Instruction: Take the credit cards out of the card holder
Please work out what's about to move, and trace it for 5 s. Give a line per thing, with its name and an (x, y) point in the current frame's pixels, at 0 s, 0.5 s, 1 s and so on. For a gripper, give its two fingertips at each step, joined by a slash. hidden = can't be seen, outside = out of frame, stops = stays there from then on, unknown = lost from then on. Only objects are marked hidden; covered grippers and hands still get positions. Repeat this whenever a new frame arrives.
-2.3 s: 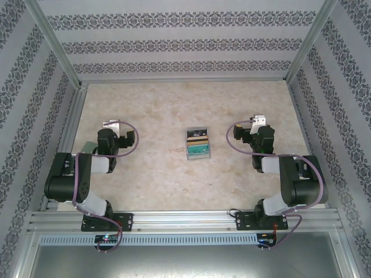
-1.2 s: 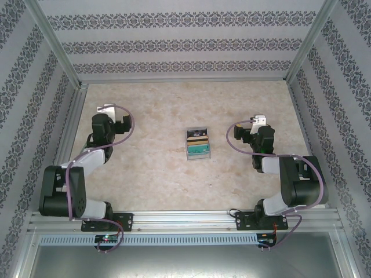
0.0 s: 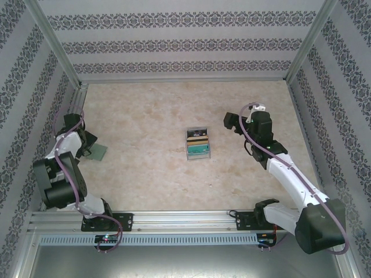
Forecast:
green card holder wallet: (94, 151) (94, 151) (117, 146) (150, 153) (164, 162) (164, 162) (163, 165) (165, 171) (169, 174) stops
robot's left gripper: (76, 158)/(89, 142) (83, 154)/(95, 139) (110, 142)/(124, 132) (143, 147)/(159, 140) (155, 154)/(171, 148) (159, 143)/(176, 142) (155, 148)/(172, 152) (136, 158)/(154, 160) (139, 179)/(157, 179) (142, 176)/(160, 172) (123, 172)/(141, 163)
robot's right gripper: (231, 113)/(250, 117) (224, 117)/(244, 120) (223, 118)/(243, 121) (221, 120)/(241, 122) (210, 129)/(230, 130) (211, 139)/(232, 140) (215, 142)/(236, 144) (203, 141)/(224, 140) (189, 141)/(209, 137) (183, 152)/(195, 150) (170, 166)/(176, 164)

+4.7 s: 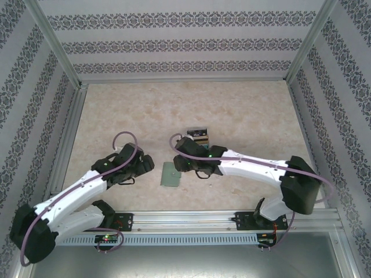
robot's left gripper: (131, 171)/(149, 163) (122, 173)/(140, 164) (120, 175)/(138, 165) (120, 176)/(139, 166) (148, 168)/(148, 168) (164, 169)/(164, 169) (165, 172)/(165, 172) (165, 171)/(165, 171) (146, 161)/(146, 161) (144, 165)/(145, 165) (145, 166)/(145, 166)
robot's right gripper: (177, 160)/(185, 158) (168, 168)/(175, 167) (168, 172)/(176, 170) (171, 171)/(172, 171) (172, 170)/(172, 170) (169, 170)/(170, 170) (178, 168)/(178, 168) (172, 165)/(178, 164) (163, 168)/(170, 166) (168, 173)/(175, 170) (169, 171)/(170, 170)

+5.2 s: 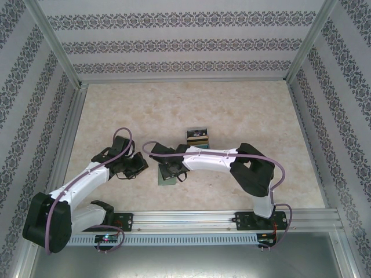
green card holder wallet: (167, 174) (166, 173) (166, 173) (169, 173) (158, 174) (163, 175) (167, 175) stops
robot's left gripper: (147, 166)/(147, 166) (159, 166)/(160, 166) (160, 169)/(160, 169) (150, 167)/(157, 162) (135, 160)/(147, 151) (140, 163)/(150, 156) (143, 162)/(151, 156) (148, 164)/(153, 160) (155, 170)/(160, 167) (155, 173)/(160, 170) (157, 172)/(163, 169)
robot's right gripper: (169, 170)/(169, 170) (168, 171)/(169, 170) (174, 169)/(174, 169) (179, 166)/(180, 166) (160, 155)/(160, 155) (191, 168)/(192, 168) (182, 159)/(194, 157) (181, 166)/(187, 165) (183, 171)/(185, 170) stops

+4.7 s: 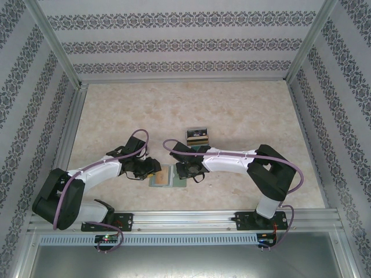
robot's left gripper: (155, 173)/(160, 170) (159, 171)/(165, 167) (157, 167)/(164, 164) (155, 168)/(162, 165) (155, 171)/(161, 168) (153, 172)/(159, 169) (155, 172)/(161, 169) (157, 171)/(167, 166) (160, 170)/(168, 166) (167, 169)/(173, 165) (169, 167)/(175, 164)
robot's right gripper: (183, 171)/(185, 171) (183, 172)/(185, 171) (181, 170)/(189, 169) (184, 176)/(193, 175) (183, 174)/(188, 174) stops

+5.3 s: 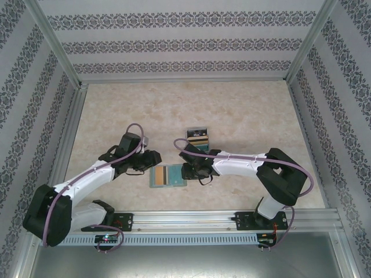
robot's left gripper: (156, 162)/(161, 159) (150, 171)/(152, 170) (150, 172)/(151, 171) stops
robot's right gripper: (185, 172)/(192, 172) (178, 166)/(188, 166) (174, 172)/(184, 171) (171, 172)/(180, 171) (173, 173)/(183, 172) (173, 173)/(183, 172) (171, 172)/(181, 171) (171, 172)/(181, 171) (173, 175)/(183, 174) (170, 173)/(180, 172) (165, 171)/(175, 170)

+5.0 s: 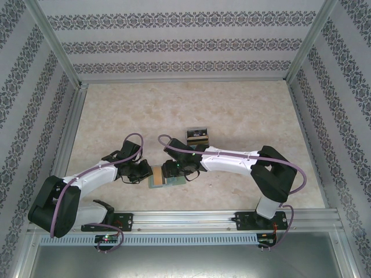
robot's left gripper: (150, 174)/(152, 173) (150, 175)/(152, 174) (150, 174)/(152, 174) (150, 174)/(152, 174) (149, 171)/(151, 170) (153, 172)/(158, 168) (154, 173)/(159, 170) (155, 173)/(161, 170) (159, 172)/(164, 169) (168, 168)/(173, 166) (169, 166)/(173, 165)
robot's right gripper: (165, 171)/(175, 170) (159, 170)/(170, 168) (156, 171)/(167, 169) (152, 172)/(162, 170) (160, 172)/(168, 170) (178, 172)/(186, 171) (178, 173)/(185, 172) (177, 173)/(185, 172) (177, 173)/(185, 172) (178, 173)/(186, 172) (187, 168)/(195, 168)

